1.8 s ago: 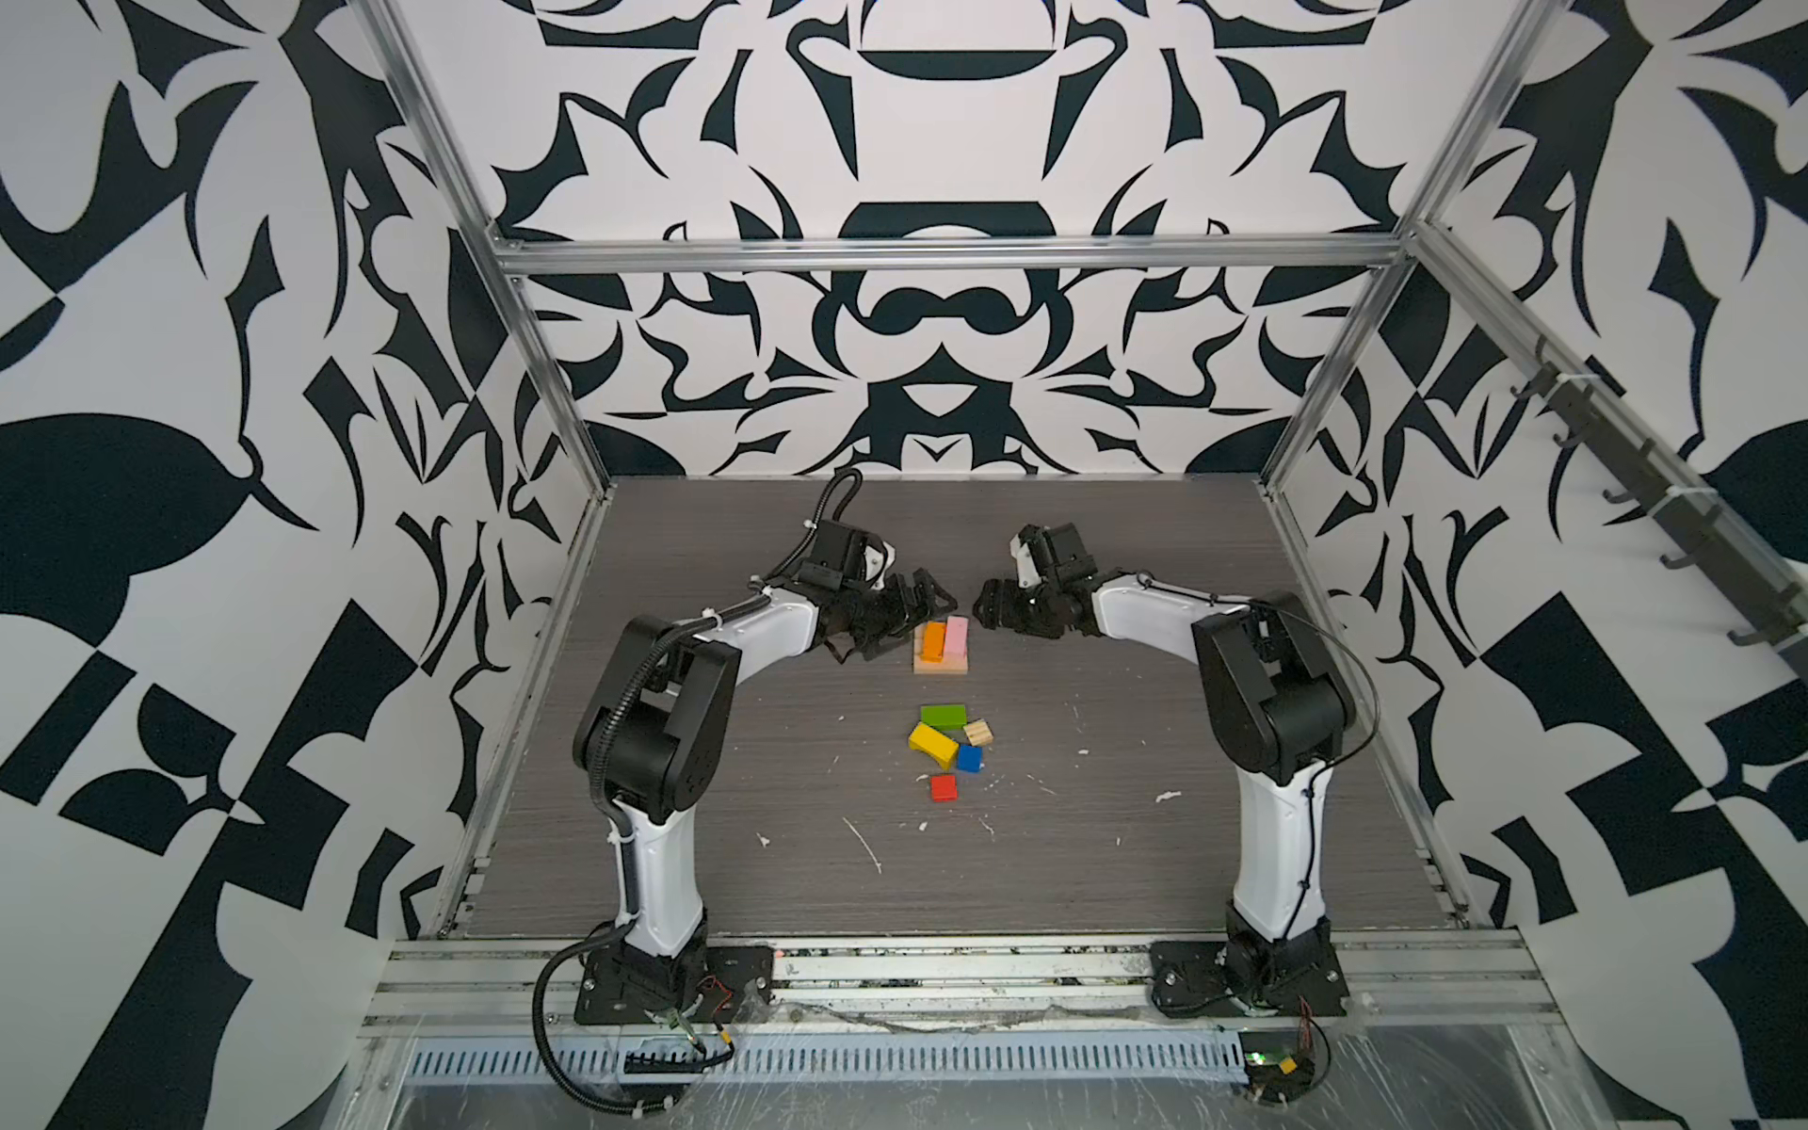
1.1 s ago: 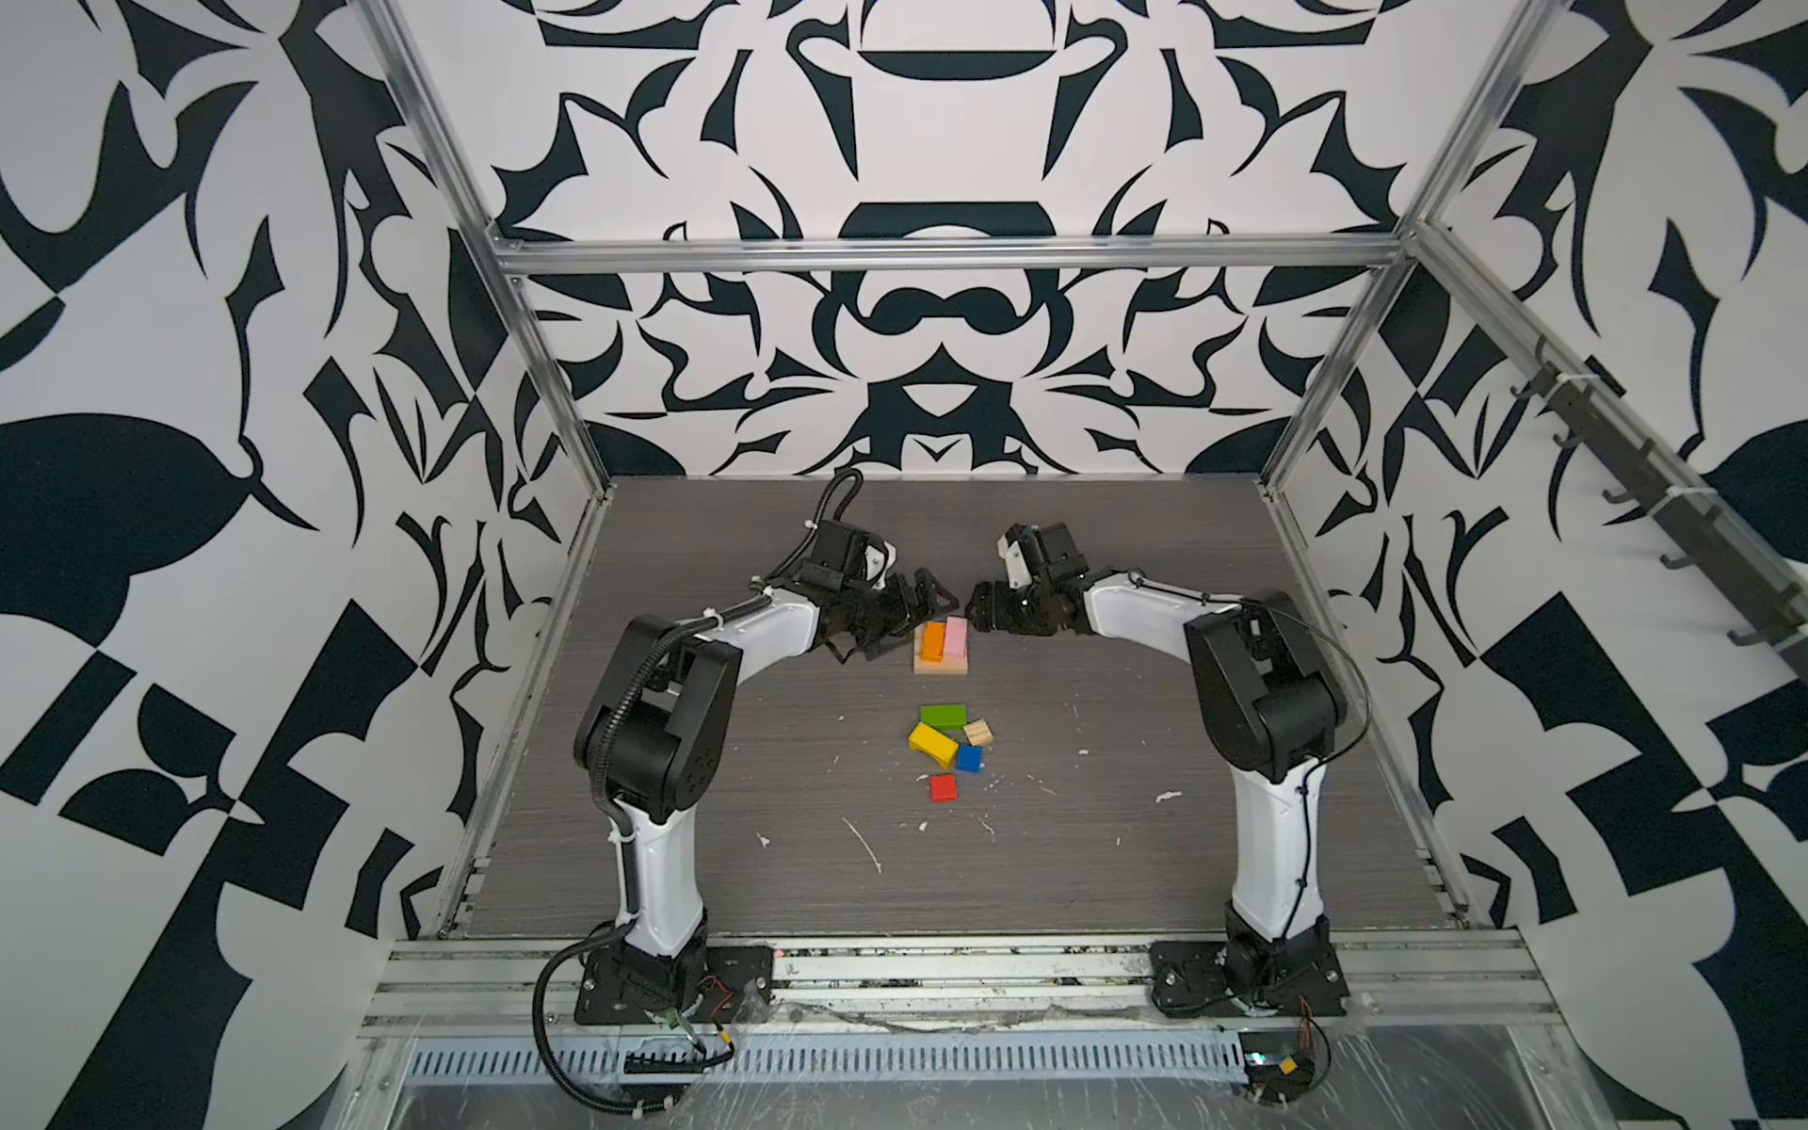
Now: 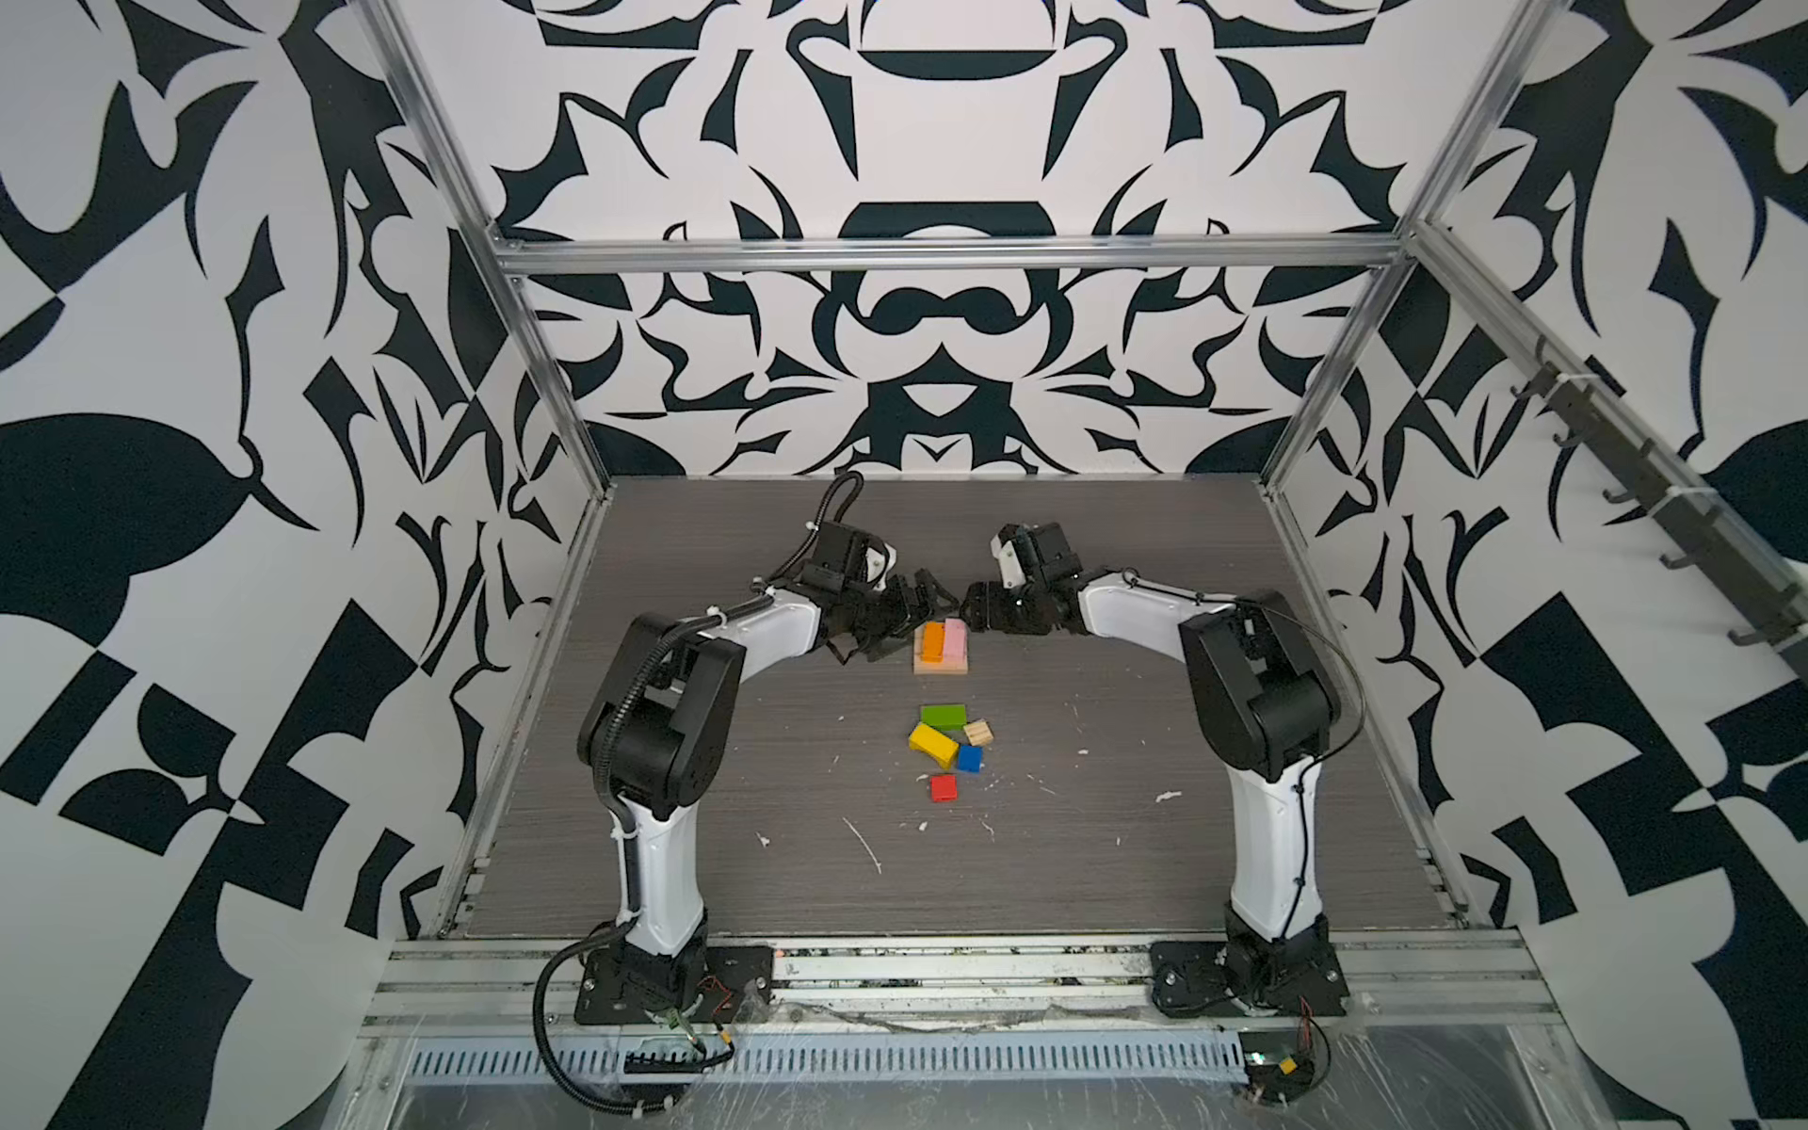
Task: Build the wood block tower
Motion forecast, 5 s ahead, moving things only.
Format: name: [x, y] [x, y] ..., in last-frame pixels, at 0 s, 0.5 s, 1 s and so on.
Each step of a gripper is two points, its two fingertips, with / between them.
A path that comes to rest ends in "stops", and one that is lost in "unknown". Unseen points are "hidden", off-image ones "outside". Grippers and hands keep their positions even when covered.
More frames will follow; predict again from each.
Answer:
robot's left gripper: [915, 638]/[960, 607] [915, 638]/[960, 607] [915, 639]/[960, 607] [916, 639]/[960, 607] [916, 639]/[960, 607] [916, 638]/[960, 606] [916, 638]/[961, 606] [917, 637]/[961, 605] [916, 638]/[961, 606] [894, 648]/[946, 621] [876, 670]/[938, 652]
robot's right gripper: [959, 614]/[1000, 617] [971, 611]/[1015, 614] [975, 615]/[1019, 620] [972, 618]/[1015, 622] [970, 620]/[1013, 623] [965, 624]/[1008, 626] [963, 623]/[1007, 625] [962, 623]/[1005, 625] [966, 622]/[1010, 624] [979, 604]/[1026, 605] [995, 624]/[1048, 625]

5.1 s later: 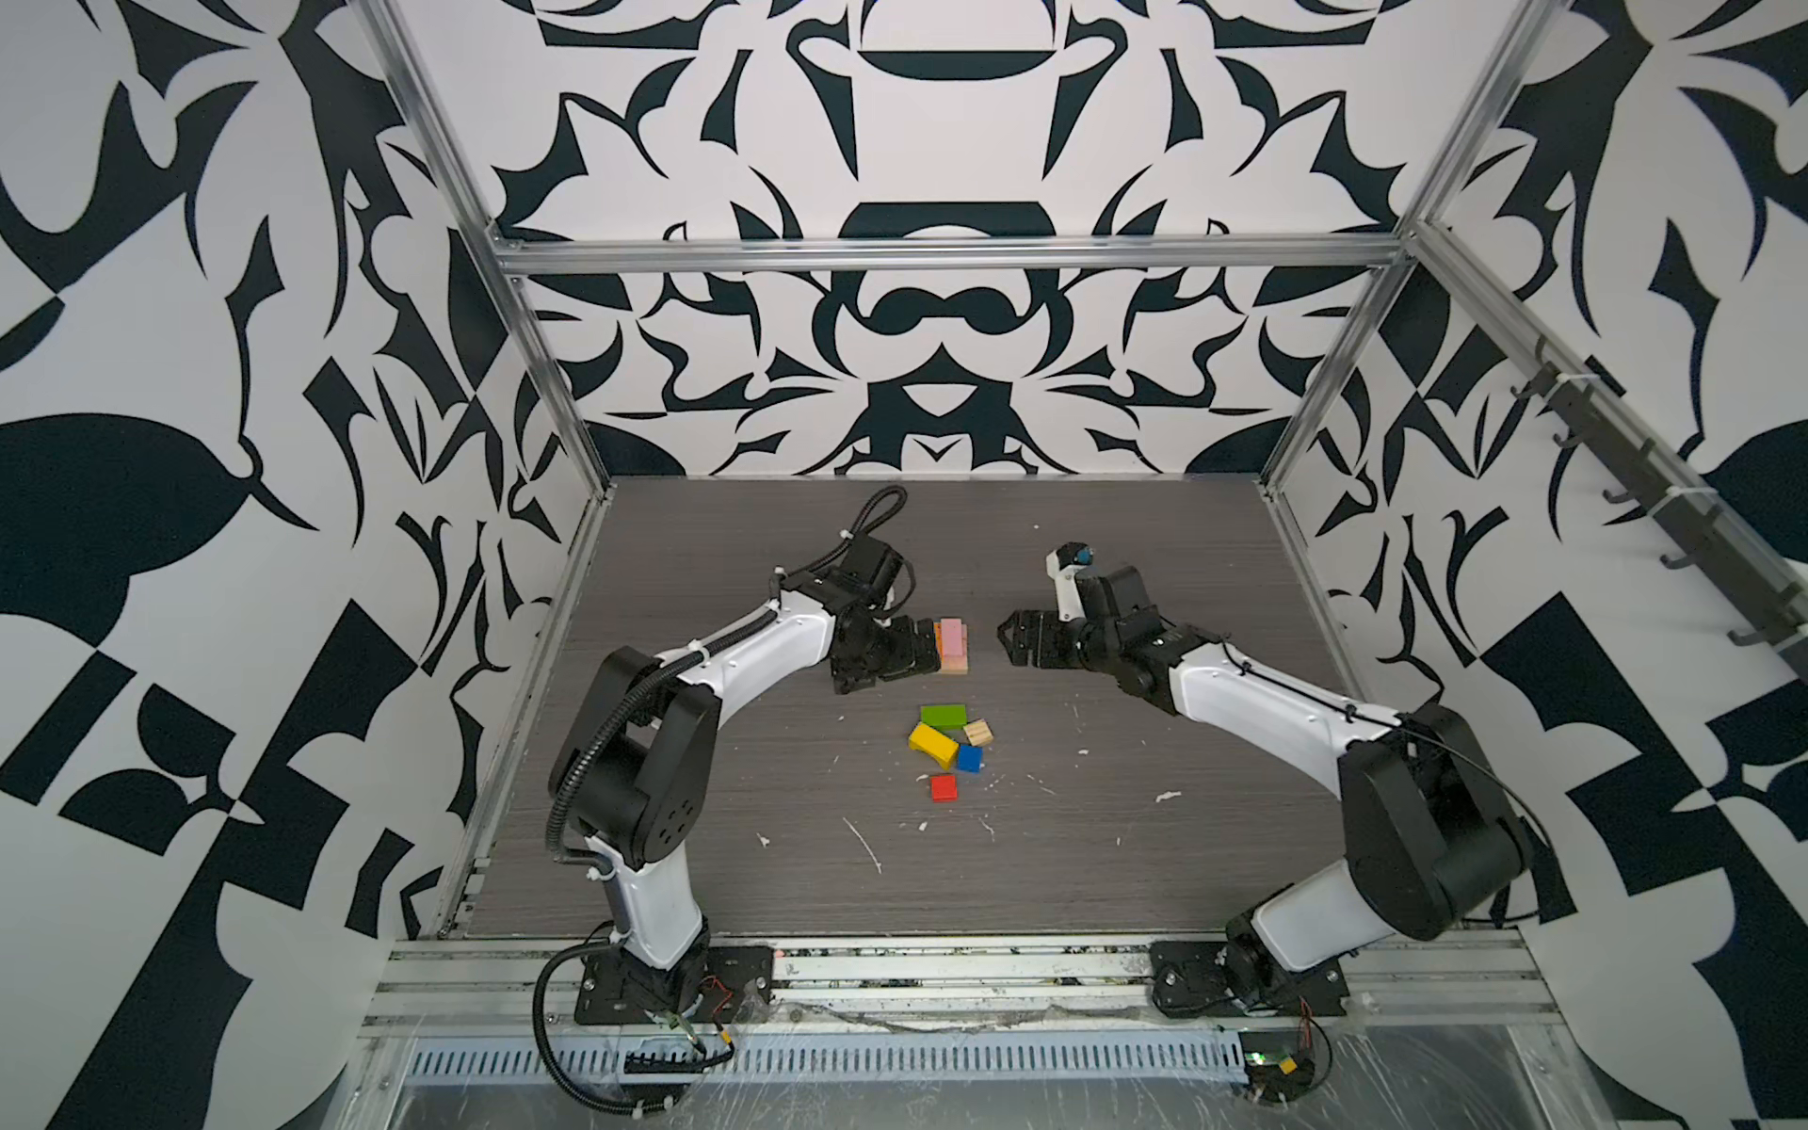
robot's left gripper: [877, 681]/[940, 666] [888, 704]/[955, 717] [897, 711]/[955, 737] [905, 730]/[954, 762] [906, 732]/[951, 762] [912, 734]/[949, 758] [912, 732]/[953, 751] [918, 700]/[962, 709] [905, 651]/[950, 653] [906, 639]/[950, 638] [915, 625]/[958, 623]
robot's right gripper: [998, 633]/[1052, 634] [1012, 677]/[1068, 681] [1022, 678]/[1074, 684] stops

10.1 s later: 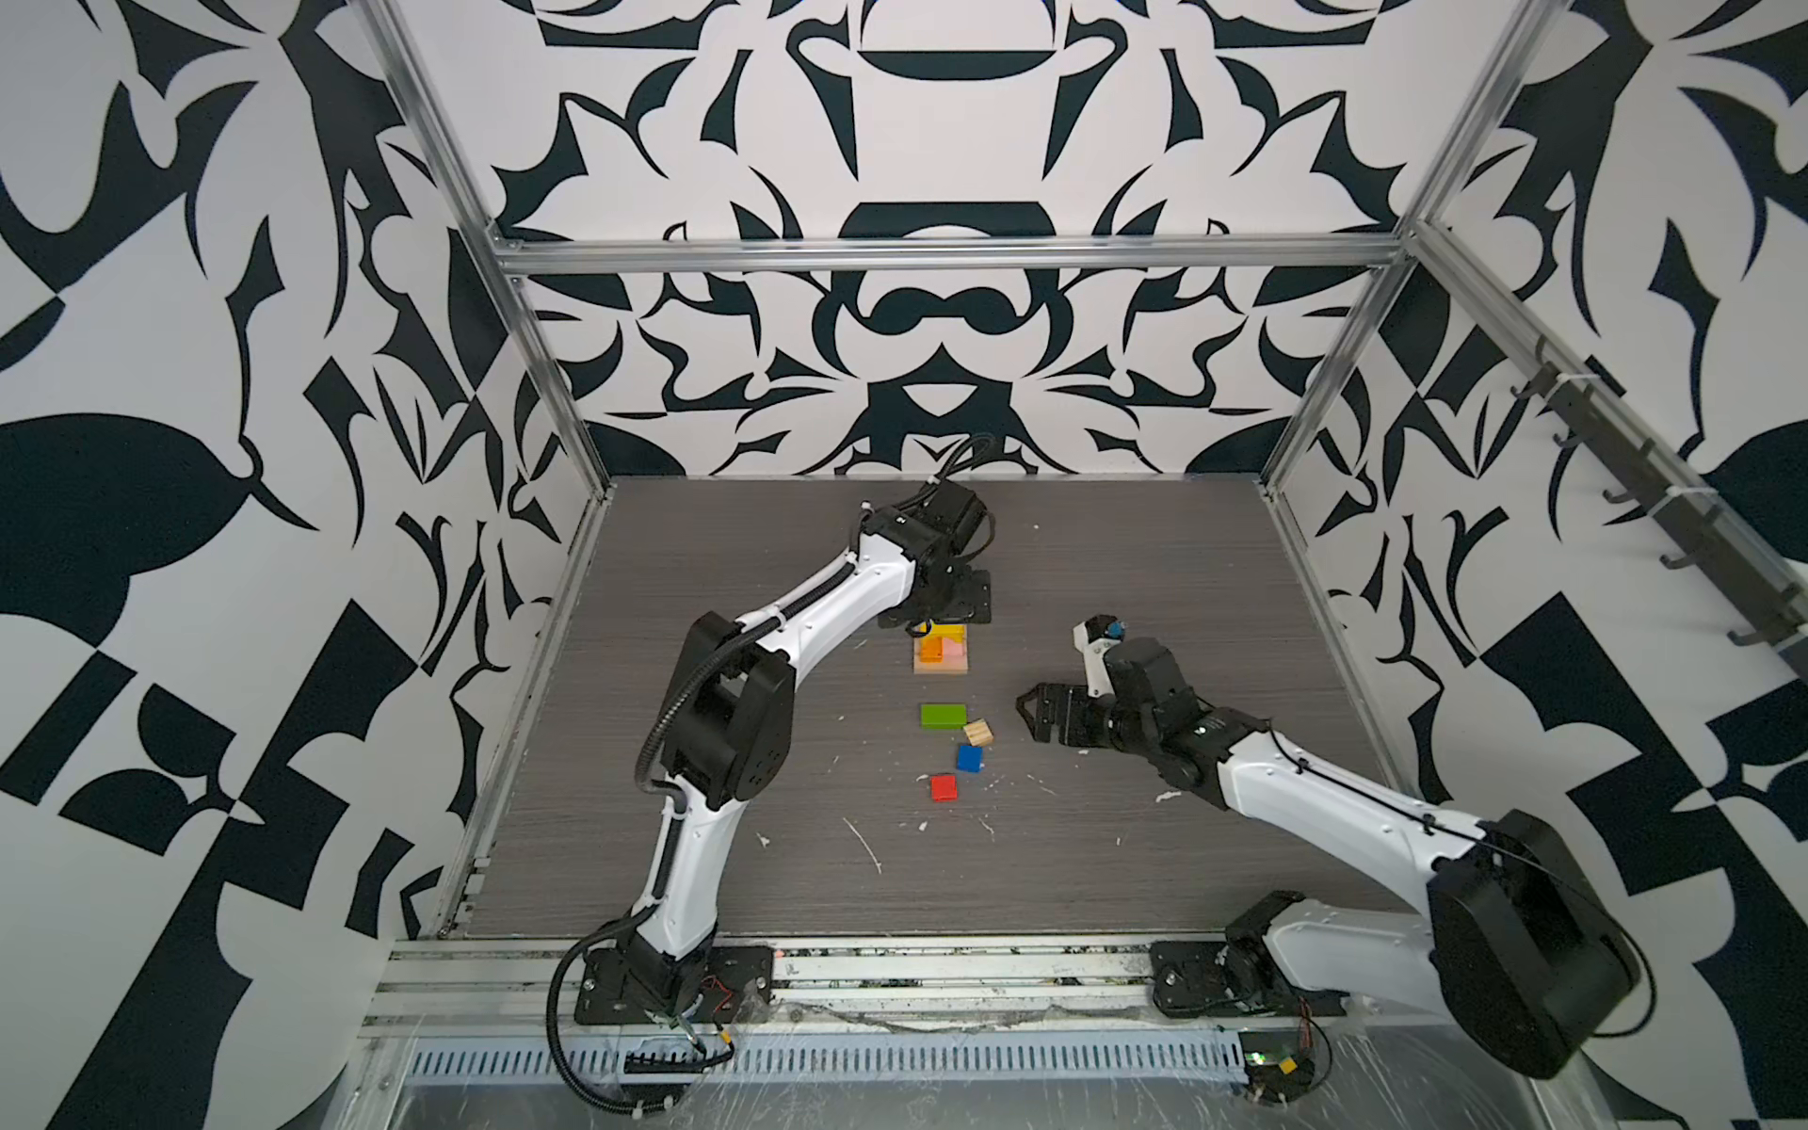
robot's left gripper: [908, 615]/[977, 612] [867, 621]/[938, 614] [797, 649]/[866, 630] [790, 655]/[857, 639] [797, 661]/[862, 648] stops
robot's right gripper: [1018, 705]/[1076, 709] [970, 697]/[1033, 692] [935, 704]/[998, 697] [907, 712]/[966, 705] [915, 716]/[967, 711] [923, 715]/[963, 711] [914, 687]/[955, 684] [909, 639]/[951, 635] [925, 617]/[965, 615] stops

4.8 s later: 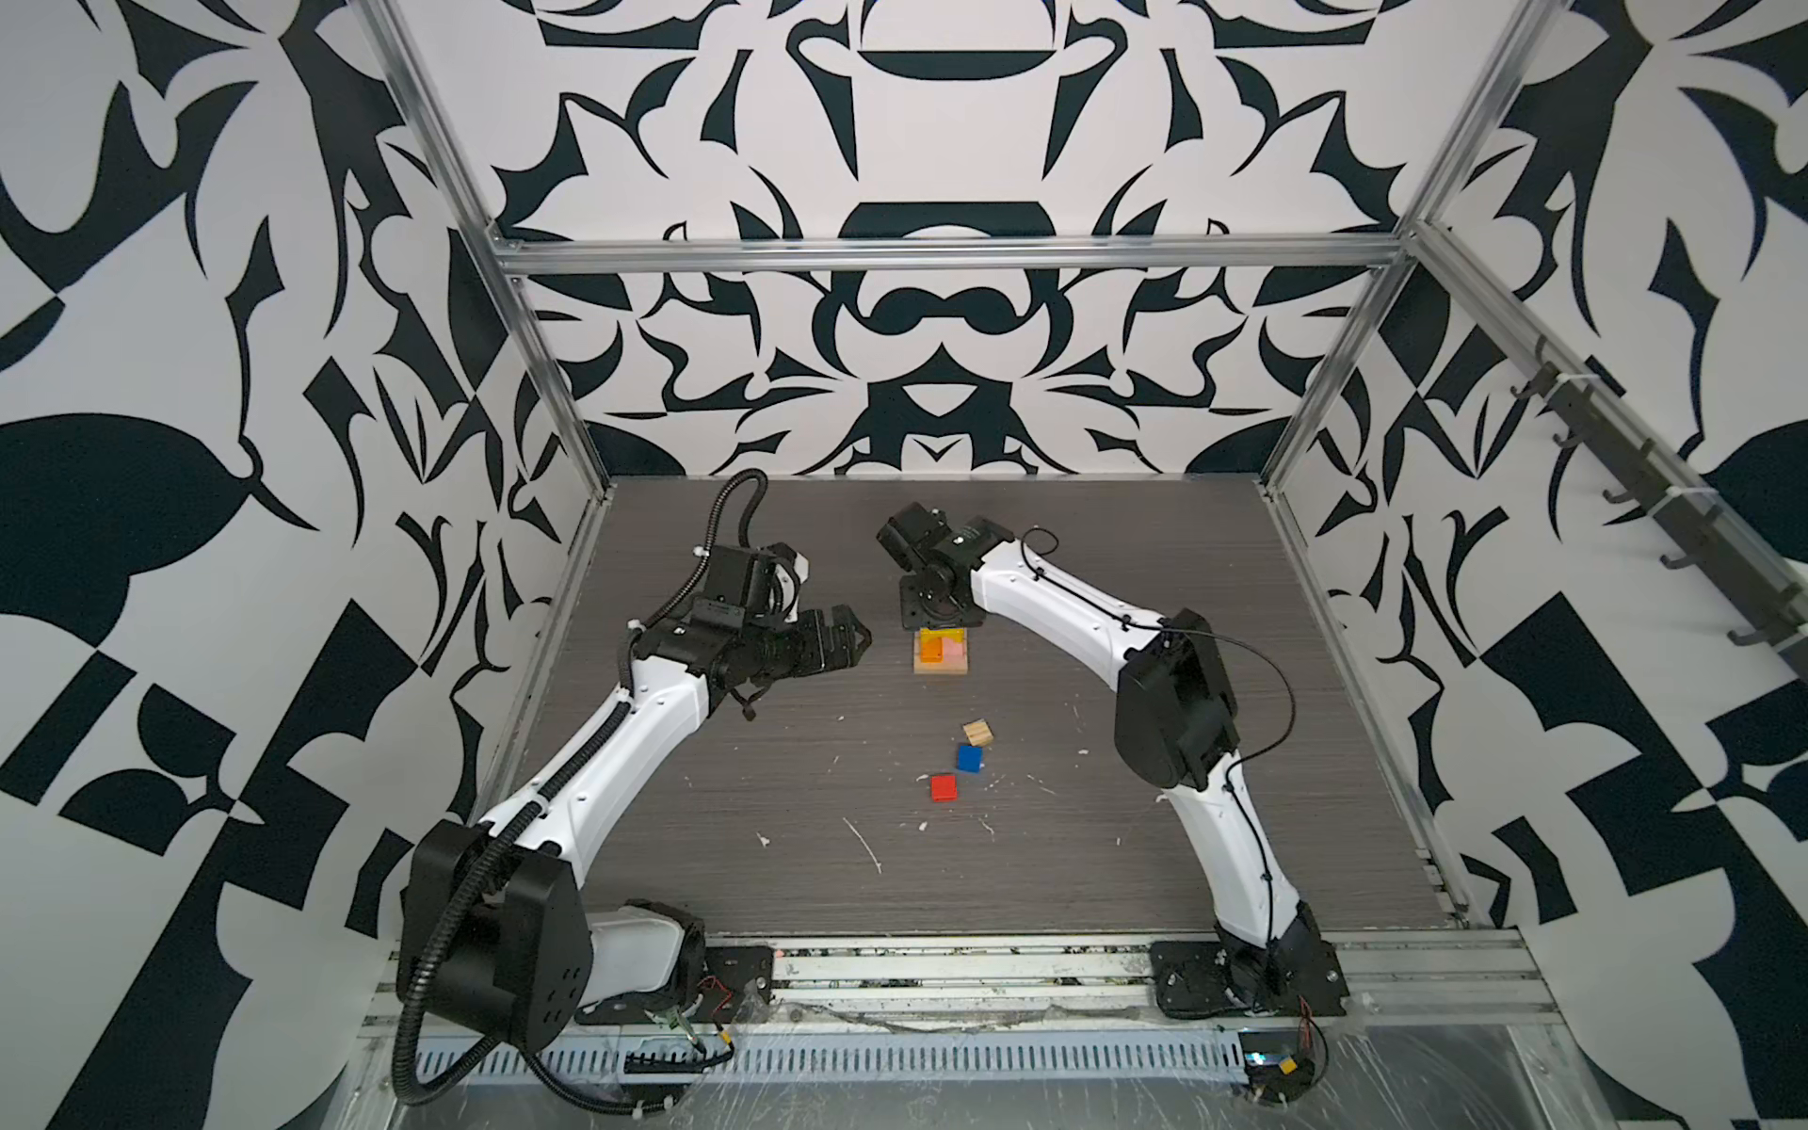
robot's right gripper: [916, 615]/[956, 611] [920, 612]/[960, 609] [920, 610]/[959, 609] [920, 612]/[959, 610] [920, 616]/[959, 614] [920, 618]/[959, 616] [920, 617]/[960, 616] [916, 617]/[963, 616] [908, 616]/[969, 615] [908, 615]/[975, 612] [924, 607]/[994, 601]

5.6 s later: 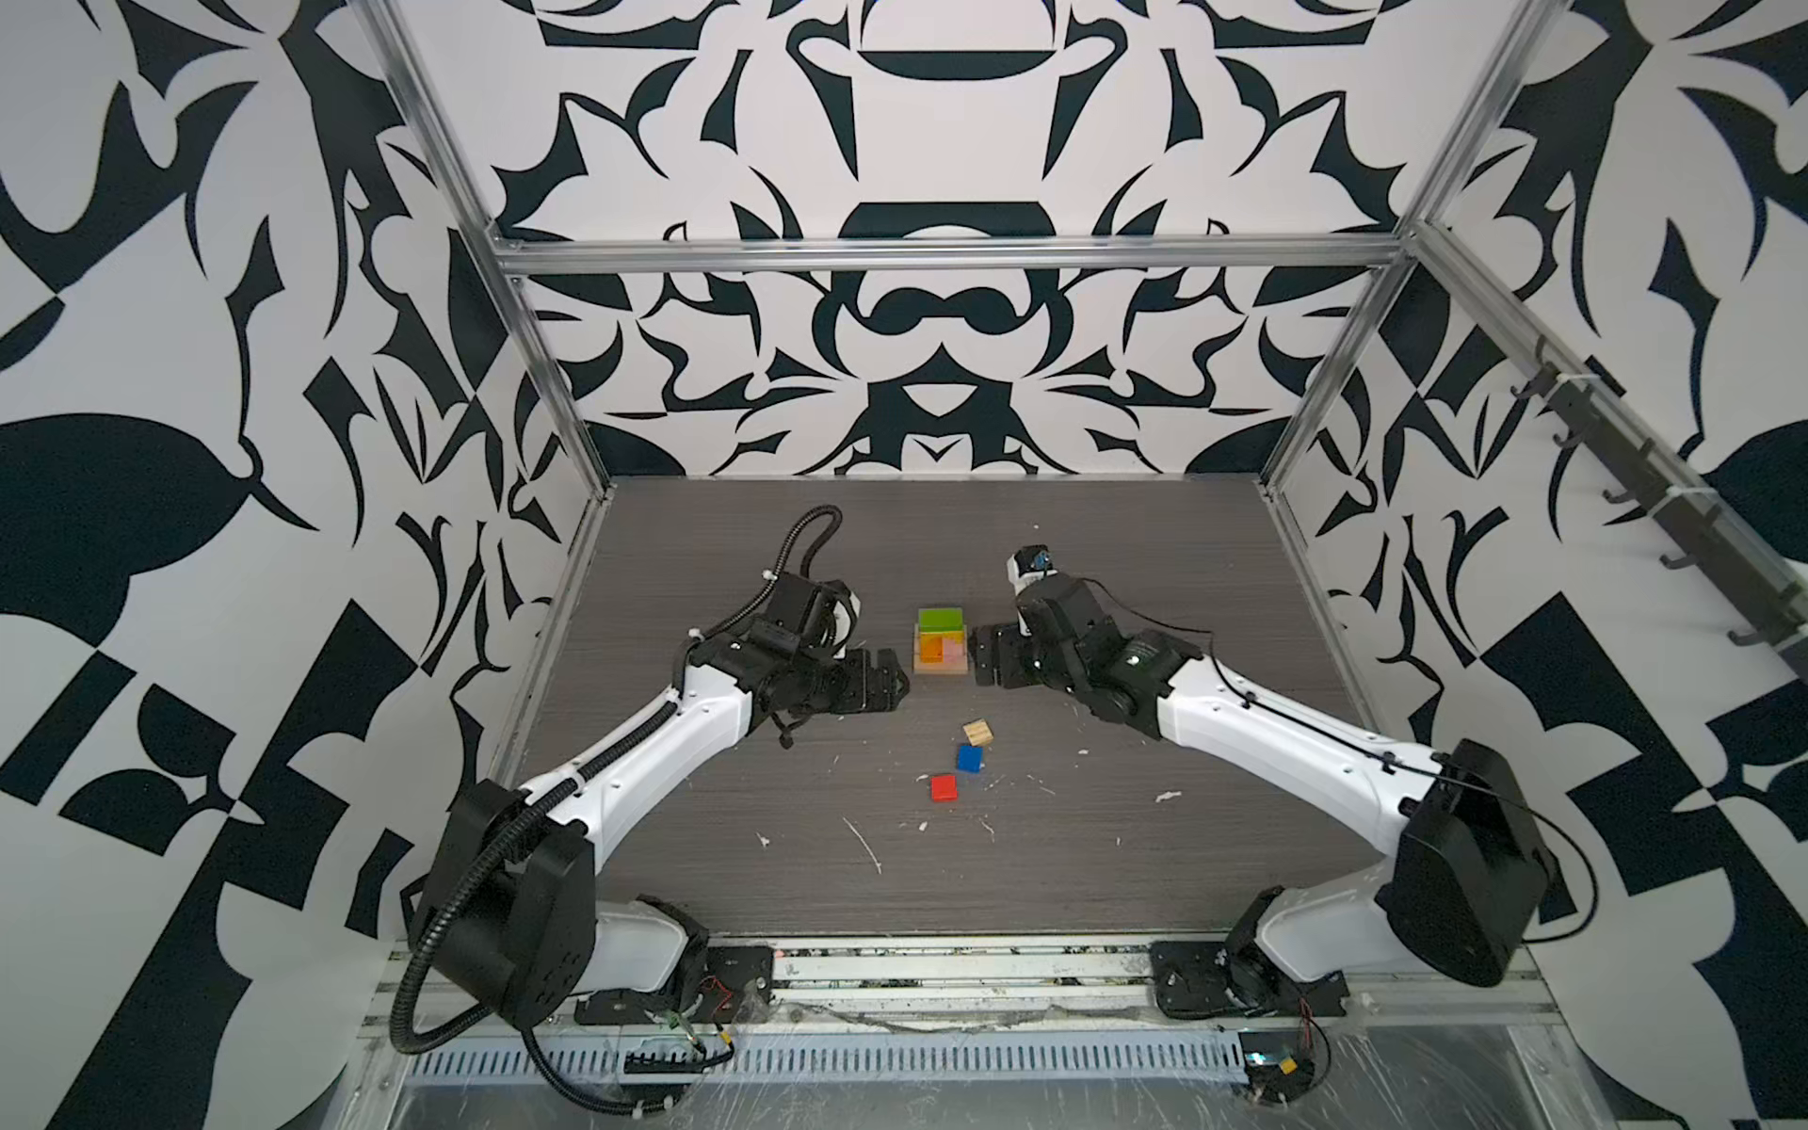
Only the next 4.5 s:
robot's left gripper: [844, 694]/[908, 688] [867, 739]/[929, 740] [879, 780]/[936, 778] [905, 780]/[956, 778] [913, 792]/[961, 790] [920, 790]/[958, 790] [923, 789]/[949, 790] [924, 788]/[948, 789] [917, 762]/[942, 761] [902, 714]/[926, 713]
robot's right gripper: [970, 643]/[1036, 634] [992, 679]/[1056, 669] [1000, 668]/[1064, 663] [1009, 667]/[1071, 666] [1009, 667]/[1069, 666] [1012, 671]/[1071, 670] [1013, 670]/[1073, 671] [1014, 670]/[1073, 671] [1015, 675]/[1074, 676] [1007, 685]/[1063, 684]

